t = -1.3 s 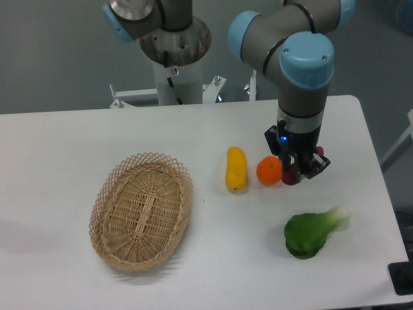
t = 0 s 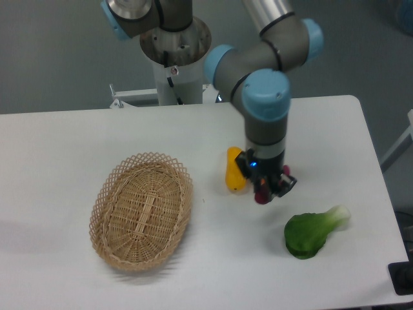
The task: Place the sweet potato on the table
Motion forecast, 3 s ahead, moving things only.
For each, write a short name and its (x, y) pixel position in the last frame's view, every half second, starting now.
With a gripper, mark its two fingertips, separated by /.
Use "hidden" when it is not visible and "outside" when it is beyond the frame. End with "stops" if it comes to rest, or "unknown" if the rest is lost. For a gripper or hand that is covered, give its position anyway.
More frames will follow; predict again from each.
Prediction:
purple sweet potato: (273, 185) (246, 213) (223, 237) (216, 241) (216, 245) stops
gripper: (271, 196)/(260, 190) (240, 235)/(228, 231) (222, 249)/(212, 244) (215, 251)/(205, 245) (231, 260)/(199, 243) (287, 245)/(245, 239) (356, 182)/(313, 171)

